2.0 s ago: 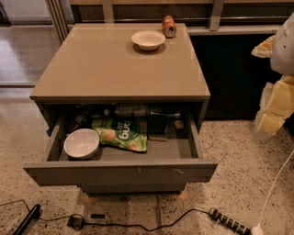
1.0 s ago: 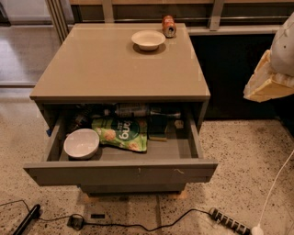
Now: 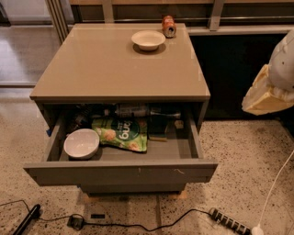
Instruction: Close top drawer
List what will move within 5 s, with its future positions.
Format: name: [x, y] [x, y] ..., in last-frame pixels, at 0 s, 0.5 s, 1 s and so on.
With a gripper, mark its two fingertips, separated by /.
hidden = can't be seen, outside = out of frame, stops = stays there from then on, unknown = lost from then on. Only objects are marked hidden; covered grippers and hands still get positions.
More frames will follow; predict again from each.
robot gripper: [243, 104]/[244, 109] [240, 130]/[242, 136] [238, 155]/[239, 160] [237, 154]/[238, 160] [236, 161]/[236, 167] [234, 173]/[235, 179] [234, 192]/[235, 198] [229, 200]/[230, 206] [216, 221]/[218, 228] [211, 232]/[213, 233] [204, 233]/[205, 233]

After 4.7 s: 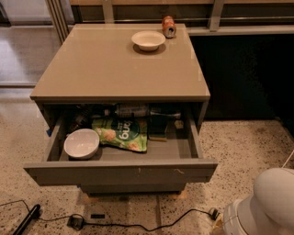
gray top drawer: [122, 151] [122, 151] [122, 151] [122, 150] [122, 150] [122, 149] [122, 149] [122, 145] [122, 141] [123, 136] [123, 131]
robot gripper: [209, 233]/[211, 233] [199, 231]/[201, 233] [184, 222]/[186, 229] [170, 211]/[171, 218] [159, 194]/[161, 200] [149, 177]/[150, 183] [145, 172]/[146, 177] [144, 168]/[145, 173] [139, 162]/[140, 167] [132, 154]/[133, 159] [125, 146]/[126, 151]

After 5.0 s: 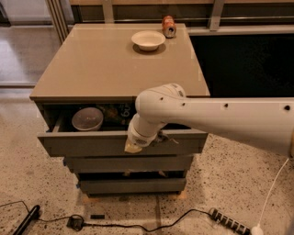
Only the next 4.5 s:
gray top drawer: [123, 131] [123, 128] [124, 125] stops
robot gripper: [125, 146]/[126, 151] [121, 140]/[122, 144] [117, 133]/[118, 138] [118, 131]/[119, 135] [129, 135]/[130, 140] [143, 143]/[144, 148] [158, 153]/[159, 158] [158, 152]/[158, 160] [159, 147]/[158, 164] [160, 144]/[157, 168]

